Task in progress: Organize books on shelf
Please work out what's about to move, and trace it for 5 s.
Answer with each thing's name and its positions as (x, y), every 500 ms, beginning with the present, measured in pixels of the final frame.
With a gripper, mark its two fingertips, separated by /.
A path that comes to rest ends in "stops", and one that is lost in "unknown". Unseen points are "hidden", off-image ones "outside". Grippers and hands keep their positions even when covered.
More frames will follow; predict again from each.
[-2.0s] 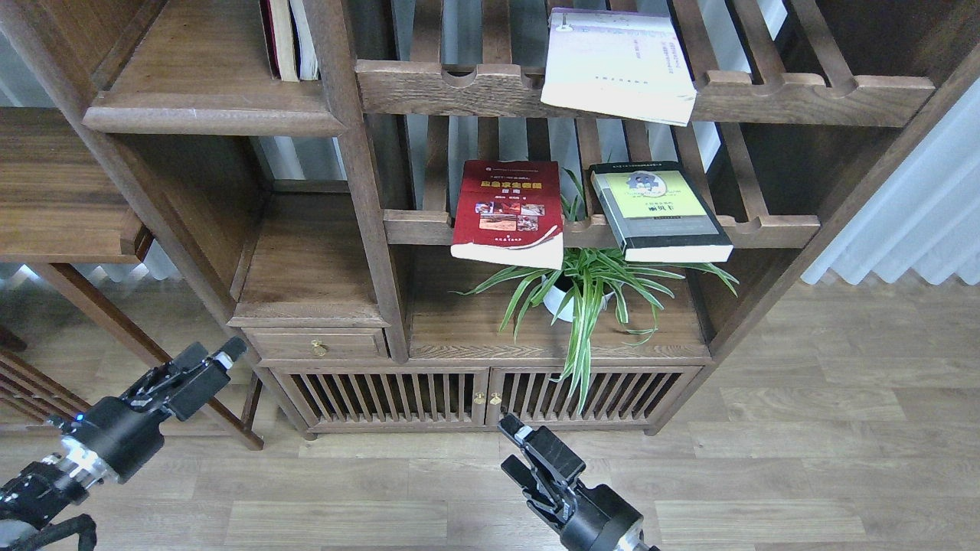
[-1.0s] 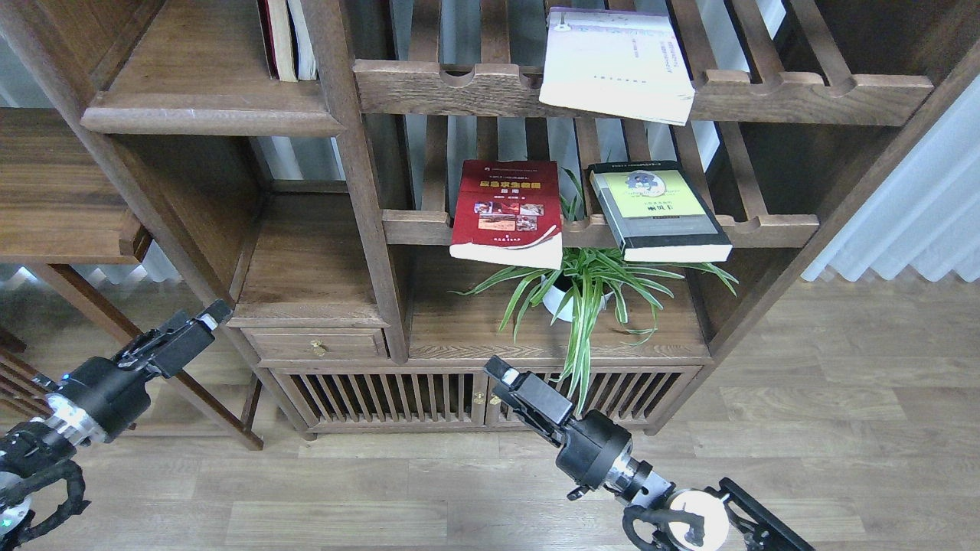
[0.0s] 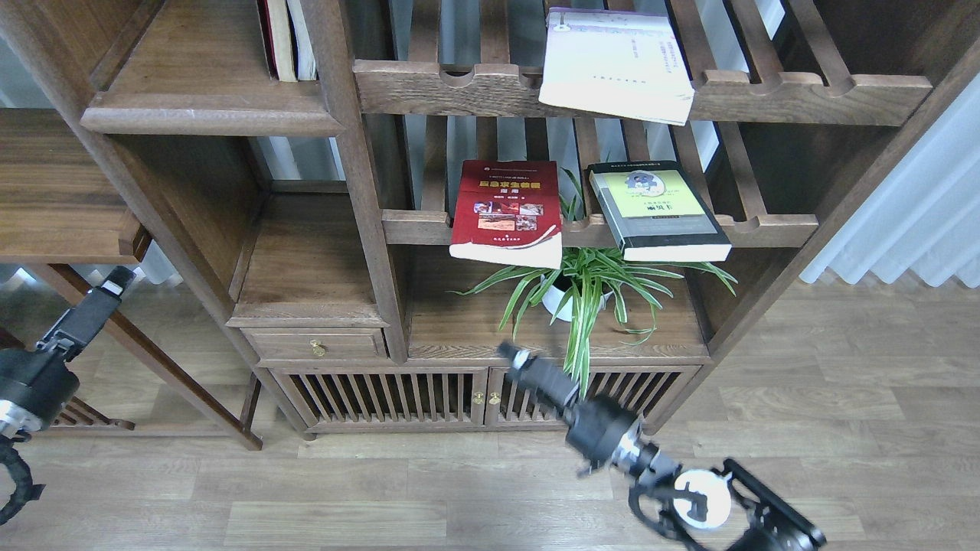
green and dark grey book: (660, 211) (660, 211) (660, 211) (660, 211) (661, 211) (663, 210) (655, 225) (604, 314) (553, 402) (510, 449) (480, 471)
robot's left gripper: (87, 257)/(157, 303) (85, 255)/(155, 301) (82, 253)/(152, 298) (81, 252)/(151, 297) (78, 256)/(149, 300) (71, 253)/(143, 298) (67, 261)/(139, 304) (146, 338)/(206, 375) (284, 389)/(337, 424) (347, 434)/(394, 476) (375, 453)/(421, 495)
robot's right gripper: (530, 323)/(486, 373) (609, 254)/(551, 281) (650, 244)/(595, 253) (687, 249)/(635, 249) (674, 235)/(623, 239) (664, 229)/(662, 229) (680, 278)/(679, 278) (687, 391)/(686, 391) (570, 451)/(568, 452) (528, 478)/(526, 480) (496, 503)/(494, 505)

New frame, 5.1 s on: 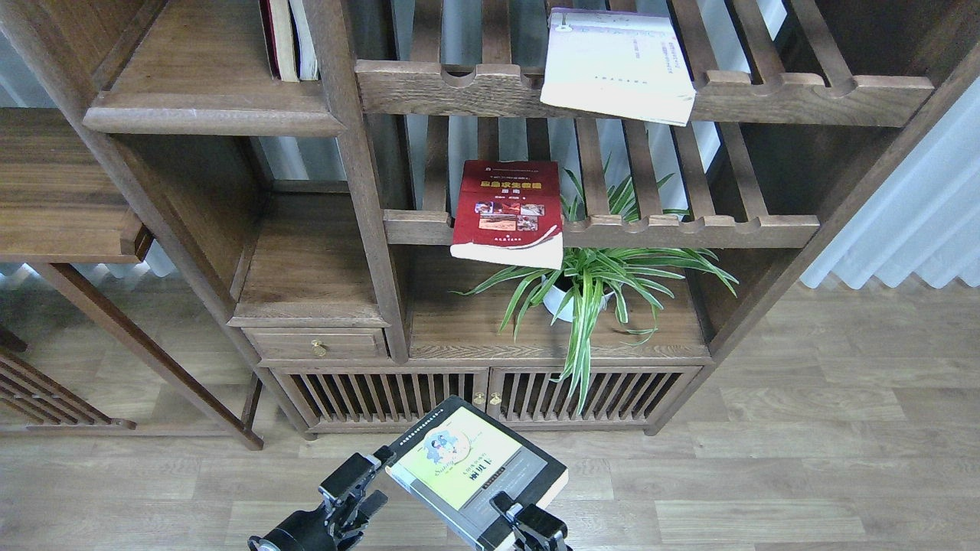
green and dark grey book: (476, 474) (470, 480) (465, 478) (403, 448) (261, 306) (97, 112) (61, 12) (116, 7) (114, 4) stops
robot's left gripper: (382, 456)/(427, 498) (404, 460)/(440, 493) (422, 459)/(429, 466) (401, 450)/(404, 452) (202, 304)/(205, 307) outside outside outside outside outside outside
robot's right gripper: (493, 506)/(491, 508) (489, 512)/(487, 514) (490, 514)/(487, 516) (516, 502)/(467, 549) (522, 511)/outside (525, 518)/outside (525, 515)/outside (524, 512)/outside (531, 425)/(481, 465) (532, 401)/(481, 438) (557, 398)/(507, 433)

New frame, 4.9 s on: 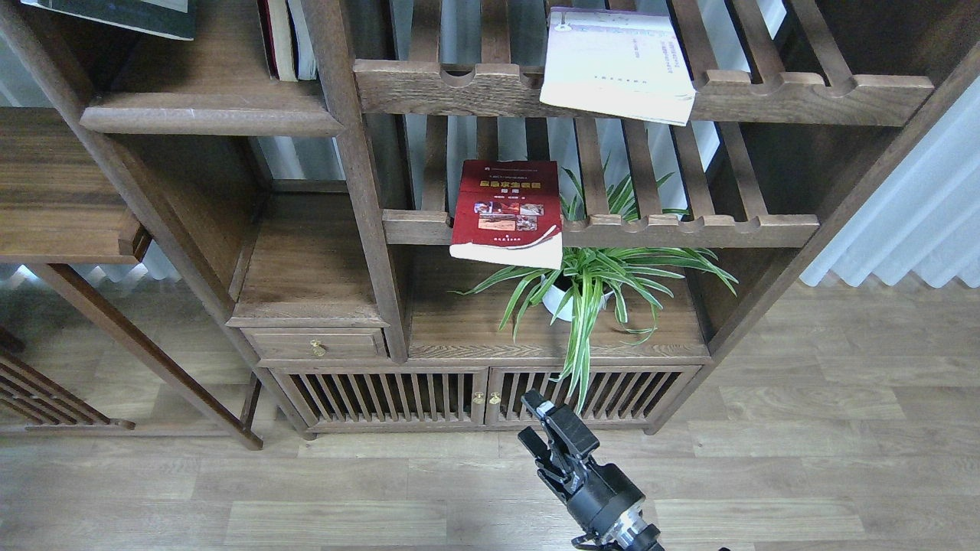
green and dark grey book: (109, 3) hidden hidden hidden (175, 3) (180, 4) (198, 26) (190, 38) (188, 46) stops
robot's left gripper: outside outside outside outside outside outside outside outside outside outside/(137, 29) (87, 95)/(153, 171)
robot's right gripper: (550, 398)/(499, 433) (562, 396)/(512, 430) (559, 382)/(509, 416) (555, 378)/(504, 411) (550, 377)/(499, 410) (549, 375)/(497, 407) (551, 373)/(499, 405) (547, 358)/(496, 390) (557, 338)/(506, 367) (606, 225)/(549, 253) (651, 127)/(584, 159)

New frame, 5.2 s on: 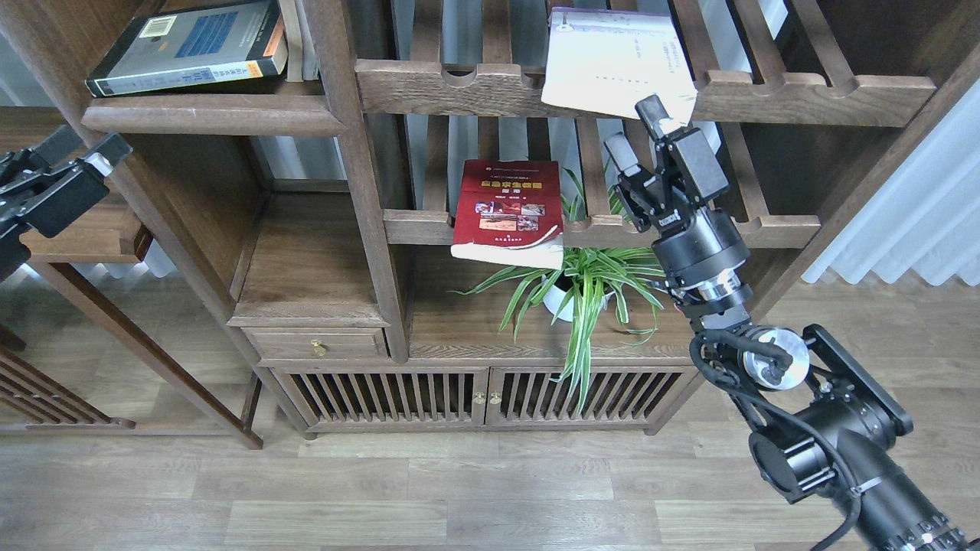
white and lilac book: (617, 66) (614, 64) (611, 63) (615, 60) (659, 100) (729, 207) (734, 316) (638, 391) (552, 430) (523, 434) (515, 432)
robot's left gripper: (78, 94)/(145, 170) (71, 88)/(140, 165) (64, 83)/(134, 160) (62, 82)/(133, 159) (61, 80)/(135, 156) (194, 183)/(262, 239) (335, 317)/(397, 358) (402, 378)/(465, 419) (418, 409)/(478, 450) (416, 415)/(476, 455) (415, 438)/(475, 478)
robot's right gripper: (653, 102)/(584, 136) (626, 64)/(552, 102) (610, 71)/(541, 105) (625, 56)/(614, 59) (648, 136)/(647, 136) (757, 258)/(756, 258) (760, 345)/(759, 345) (637, 428)/(636, 428) (567, 447)/(566, 447) (543, 463)/(542, 464) (535, 453)/(534, 454)

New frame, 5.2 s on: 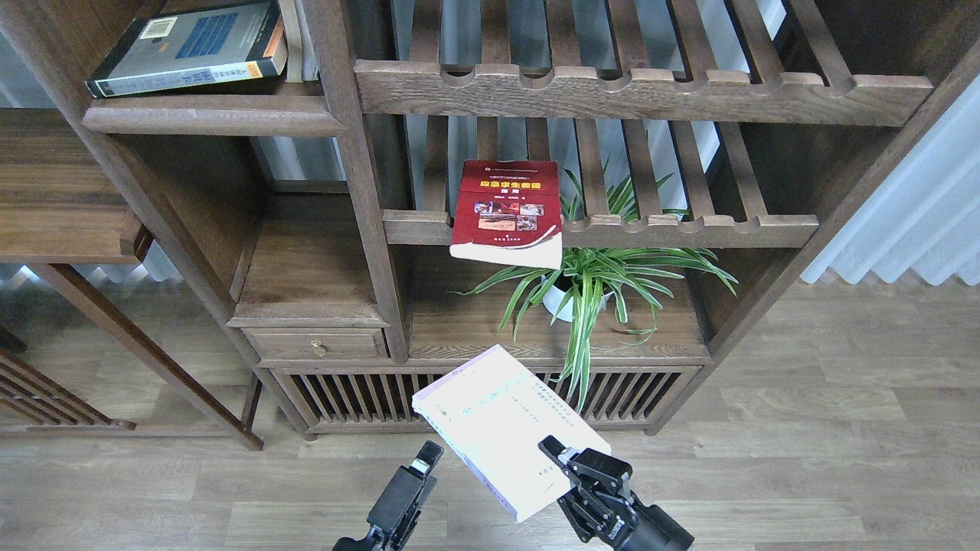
white and lilac book: (511, 432) (487, 456) (471, 452) (372, 313) hidden hidden hidden hidden (193, 0) (198, 2) (205, 5)
robot's left gripper: (416, 438)/(475, 478) (425, 444)/(436, 451) (427, 440)/(427, 440) (349, 311)/(349, 311) (142, 10)/(142, 10) outside outside outside outside outside outside
robot's right gripper: (534, 454)/(533, 455) (512, 484)/(511, 485) (518, 478)/(499, 499) (555, 471)/(515, 518) (565, 450)/(525, 494) (543, 436)/(502, 480) (539, 417)/(497, 459) (528, 402)/(485, 444) (521, 400)/(477, 441) (517, 398)/(473, 439) (506, 396)/(461, 437)

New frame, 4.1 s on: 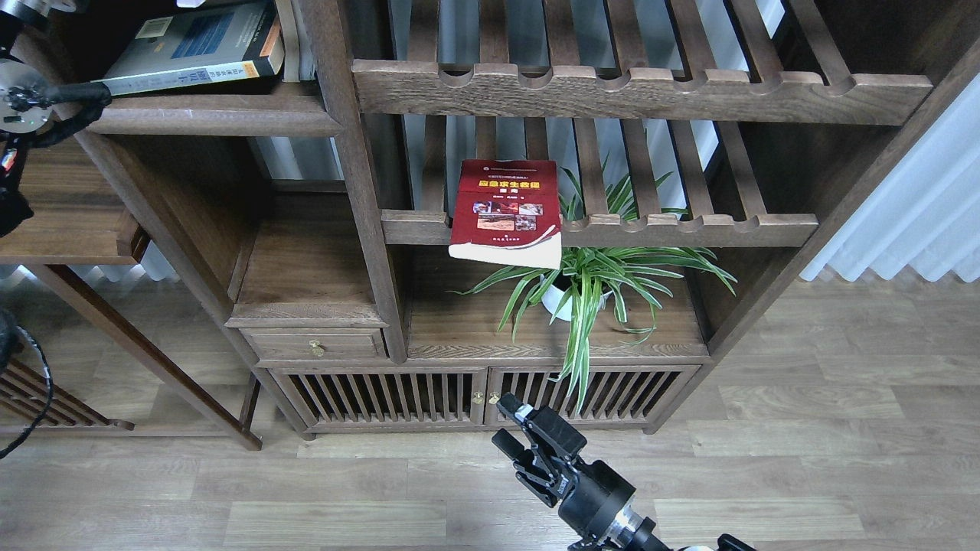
white and lilac book: (193, 0) (200, 3) (206, 6) stops
red book: (508, 213) (508, 213) (508, 213) (508, 213) (508, 213) (508, 213) (508, 213) (508, 213) (458, 285) (476, 395) (439, 408)
robot's left gripper: outside outside outside (98, 91)/(175, 159) (48, 289)/(96, 348) (50, 290)/(97, 349) (44, 281)/(94, 340) (44, 281)/(94, 339) (95, 293)/(160, 340) (274, 367)/(337, 397) (311, 414)/(370, 443)
robot's right gripper: (517, 399)/(473, 441) (517, 397)/(473, 438) (502, 394)/(456, 434) (488, 356)/(440, 394) (494, 309)/(445, 349) (501, 261)/(453, 300) (528, 249)/(487, 275) (514, 243)/(512, 244) (476, 334)/(474, 336) (484, 428)/(483, 429) (441, 451)/(440, 452)

